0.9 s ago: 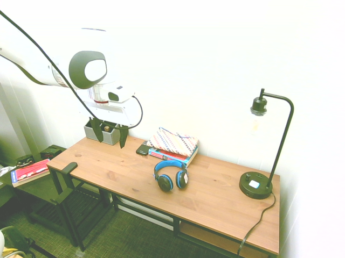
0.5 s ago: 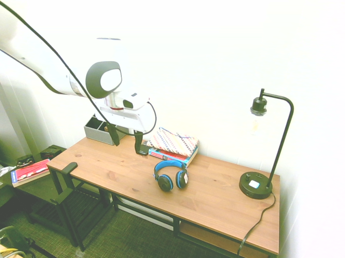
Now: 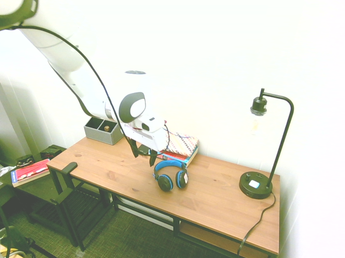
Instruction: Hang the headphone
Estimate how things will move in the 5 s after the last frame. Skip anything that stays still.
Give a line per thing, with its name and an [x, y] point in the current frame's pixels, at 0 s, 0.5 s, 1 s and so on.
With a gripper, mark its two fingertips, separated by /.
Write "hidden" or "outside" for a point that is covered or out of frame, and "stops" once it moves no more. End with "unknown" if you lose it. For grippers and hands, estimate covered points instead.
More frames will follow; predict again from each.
blue and black headphones: [171, 176] [170, 176] [171, 176] [171, 176] [171, 176] [171, 176] [162, 170] [110, 158] [63, 174] [41, 195] [50, 198]
gripper: [154, 166]/[140, 157] [157, 172]/[144, 164] [161, 173]/[149, 165] [163, 172]/[153, 165] [161, 169]/[156, 166] [159, 167]/[159, 166] [150, 158]/[150, 158] [93, 146]/[93, 146] [37, 162]/[37, 162] [22, 187]/[22, 187] [33, 190]/[33, 190]

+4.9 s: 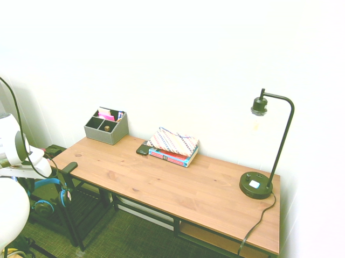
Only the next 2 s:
blue and black headphones: [49, 197] [58, 200] [60, 203] [64, 208] [68, 213]
gripper: [31, 189]/[31, 189] [43, 192]/[43, 192] [47, 193]/[47, 192] [51, 190]/[48, 189] [72, 159]/[61, 158]

